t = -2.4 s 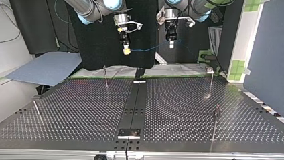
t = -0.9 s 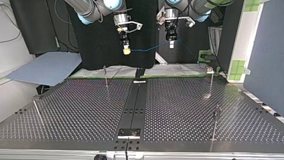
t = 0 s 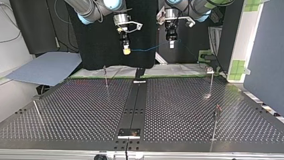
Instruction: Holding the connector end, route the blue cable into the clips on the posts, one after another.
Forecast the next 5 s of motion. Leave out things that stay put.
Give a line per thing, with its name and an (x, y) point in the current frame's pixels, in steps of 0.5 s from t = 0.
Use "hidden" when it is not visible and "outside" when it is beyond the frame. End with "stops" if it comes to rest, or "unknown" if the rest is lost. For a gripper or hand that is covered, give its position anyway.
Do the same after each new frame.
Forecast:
blue cable: (164, 44) (165, 43) (166, 42) (166, 41) (165, 42) (170, 46) (178, 56) (186, 67) (196, 73) (201, 81) (205, 88)
robot's left gripper: (171, 46) (171, 46) (171, 46) (171, 44) (170, 44) (177, 48) (186, 56) (194, 67) (206, 75) (217, 87) (225, 94)
robot's right gripper: (127, 51) (127, 46) (127, 46) (127, 46) (126, 50) (131, 60) (140, 69) (147, 72) (151, 78) (153, 82) (160, 88)

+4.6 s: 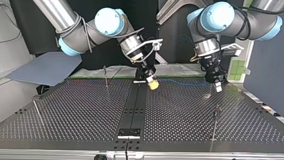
blue cable: (202, 83) (206, 89) (210, 95) (213, 99) (215, 103) (218, 106) (219, 108) (216, 111) (214, 111) (213, 111) (212, 109)
robot's left gripper: (219, 89) (226, 96) (229, 103) (233, 107) (234, 111) (239, 117) (239, 122) (236, 124) (235, 124) (235, 123) (235, 117)
robot's right gripper: (155, 83) (161, 89) (165, 93) (168, 96) (167, 98) (167, 97) (162, 102) (156, 106) (150, 109) stops

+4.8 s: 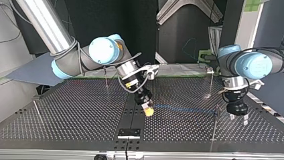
blue cable: (213, 110) (211, 108) (209, 107) (207, 106) stops
robot's left gripper: (239, 120) (228, 114) (226, 109) (224, 103) (223, 96) (224, 95) (222, 97) (220, 97) (221, 97) (220, 99) (213, 98)

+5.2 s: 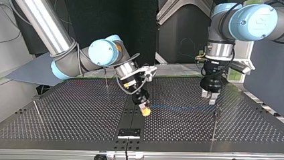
blue cable: (206, 106) (206, 106) (206, 106) (206, 106) (206, 106) (206, 106) (206, 106) (206, 106) (206, 103) (206, 100) (206, 100)
robot's left gripper: (207, 98) (198, 98) (193, 105) (190, 111) (197, 112) (196, 112) (195, 111) (195, 111) (186, 105) (173, 96) (167, 91)
robot's right gripper: (147, 108) (148, 109) (148, 109) (149, 110) (147, 110) (148, 110) (148, 110) (148, 109) (139, 102) (138, 93) (135, 86)

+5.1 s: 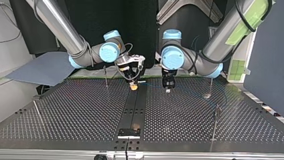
blue cable: (206, 100) (205, 101) (204, 103) (203, 103) (201, 102) (200, 100) (199, 98) (197, 96) (196, 96) (195, 95) (192, 95)
robot's left gripper: (167, 90) (161, 84) (157, 79) (153, 74) (151, 70) (150, 68) (147, 64) (141, 62) (139, 59) (135, 55) (127, 55)
robot's right gripper: (135, 84) (130, 81) (128, 75) (127, 72) (128, 66) (127, 62) (127, 61) (121, 61) (115, 58) (107, 56) (105, 56)

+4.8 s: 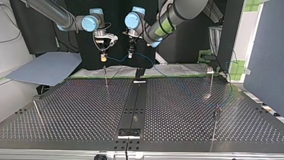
blue cable: (193, 95) (189, 95) (185, 95) (183, 99) (186, 95) (184, 94) (177, 93) (173, 97) (170, 97) (169, 96) (169, 95)
robot's left gripper: (129, 56) (123, 53) (119, 51) (117, 54) (121, 52) (118, 55) (115, 57) (114, 59) (113, 63) stops
robot's right gripper: (105, 57) (104, 55) (97, 55) (96, 55) (100, 55) (98, 55) (90, 56) (88, 60) (86, 62) (87, 62) (86, 65)

